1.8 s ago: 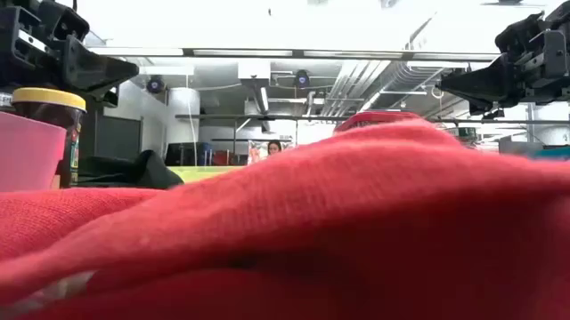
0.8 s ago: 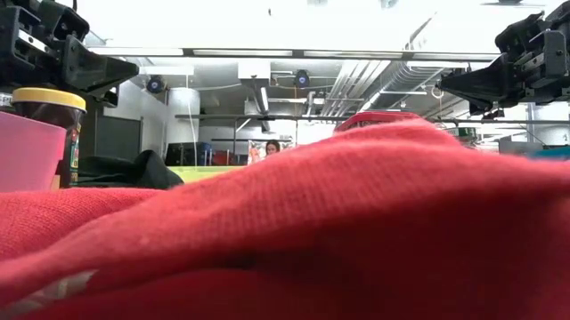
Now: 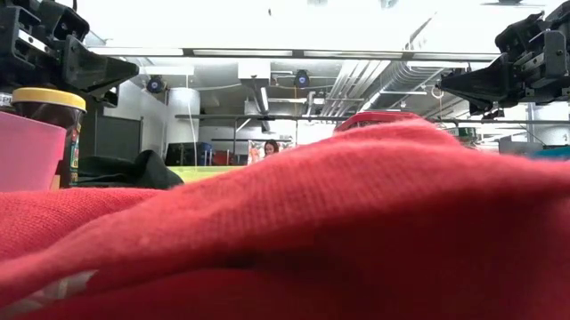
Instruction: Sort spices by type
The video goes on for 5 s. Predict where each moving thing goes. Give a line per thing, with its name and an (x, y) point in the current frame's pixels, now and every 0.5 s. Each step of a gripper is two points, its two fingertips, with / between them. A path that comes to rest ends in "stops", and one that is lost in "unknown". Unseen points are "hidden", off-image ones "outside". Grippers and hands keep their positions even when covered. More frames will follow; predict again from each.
robot's right gripper: (439, 88)/(439, 88) (439, 88)/(439, 88) (439, 88)/(439, 88) (439, 88)/(439, 88) (439, 88)/(439, 88) (445, 31)/(445, 31) (434, 6)/(434, 6) (440, 55)/(449, 77) (465, 114)/(454, 125) (470, 133)/(445, 140) (472, 154)/(443, 159)

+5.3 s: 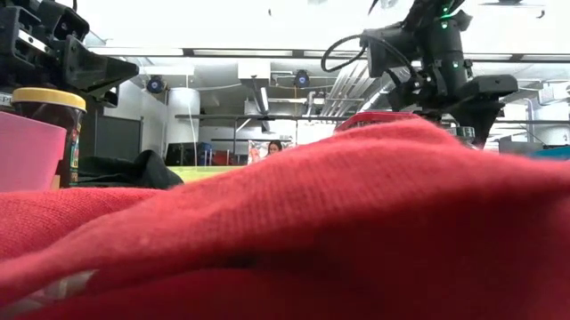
robot's right gripper: (472, 165)/(444, 168) (479, 145)/(462, 147) outside outside outside outside outside (412, 100)/(450, 112) (366, 155)/(397, 164) (364, 171)/(396, 177) (371, 167)/(390, 171)

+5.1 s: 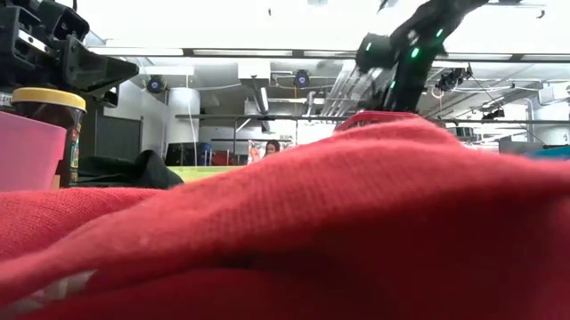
robot's right gripper: (373, 152)/(391, 157) outside/(430, 30) outside outside outside outside (568, 141)/outside (509, 59)/(558, 65) (356, 41)/(372, 67) (379, 77)/(390, 98) (450, 95)/(432, 107)

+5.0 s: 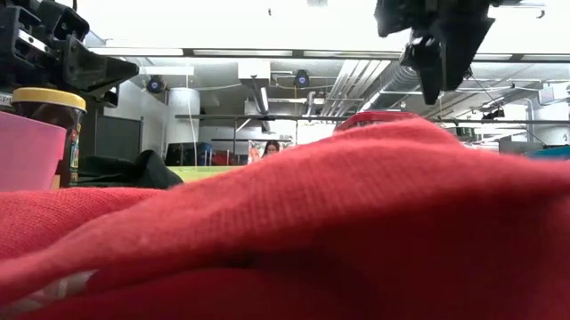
green herb jar: (460, 149) (460, 149) hidden hidden (317, 87) hidden hidden hidden hidden hidden hidden
robot's left gripper: (136, 70)/(136, 70) (136, 70)/(136, 70) (136, 70)/(136, 70) (136, 68)/(136, 68) (147, 38)/(147, 38) (178, 46)/(178, 46) (183, 58)/(183, 58) (184, 60)/(184, 60) (184, 58)/(184, 58) (184, 58)/(184, 58) (127, 46)/(123, 33)
robot's right gripper: (450, 95)/(432, 107) (459, 138)/(436, 142) (462, 157)/(444, 158) (462, 171)/(450, 171) (349, 104)/(356, 109) (268, 114)/(277, 116) (267, 158)/(275, 158) (291, 164)/(300, 164) (292, 164)/(304, 164) (284, 157)/(296, 158) (284, 104)/(295, 110)

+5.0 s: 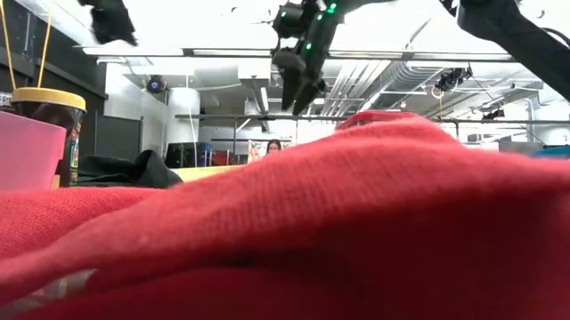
glass spice jar with silver lid: (4, 129) (4, 129) (4, 129) (4, 129) (2, 127) (1, 127) (1, 127) (5, 125) (36, 110) (67, 94) (120, 103)
pink plastic cup: (23, 158) (23, 158) (23, 158) (21, 158) (9, 155) stops
robot's left gripper: (137, 45)/(135, 34) (36, 47)/outside (26, 96)/outside (29, 107)/outside (12, 104)/outside (9, 86)/outside outside (2, 116)/outside outside (19, 122)/outside (171, 59)/(174, 58)
robot's right gripper: (284, 108)/(295, 113) (303, 84)/(311, 93) (304, 79)/(311, 88) (302, 78)/(310, 87) (300, 77)/(308, 87) (298, 77)/(306, 86) (295, 75)/(303, 85) (294, 75)/(302, 84) (294, 75)/(302, 84) (293, 74)/(301, 82) (300, 40)/(311, 52)

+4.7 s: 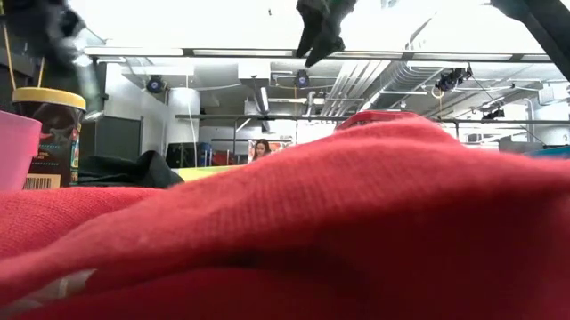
glass spice jar with silver lid: (82, 87) (153, 117) (224, 148) (255, 161) (259, 163) (262, 164) (262, 164) (262, 164) (262, 164) (264, 164) (267, 164)
robot's left gripper: (81, 75)/(71, 74) (232, 96)/(239, 95) (252, 151)/(262, 147) (257, 164)/(269, 160) (260, 161)/(272, 158) (260, 158)/(274, 154) (238, 140)/(247, 140) (245, 165)/(245, 165) (251, 163)/(251, 163) (257, 162)/(257, 162) (258, 164)/(258, 164)
robot's right gripper: (298, 56)/(306, 65) (297, 26)/(309, 41) outside/(336, 8) stops

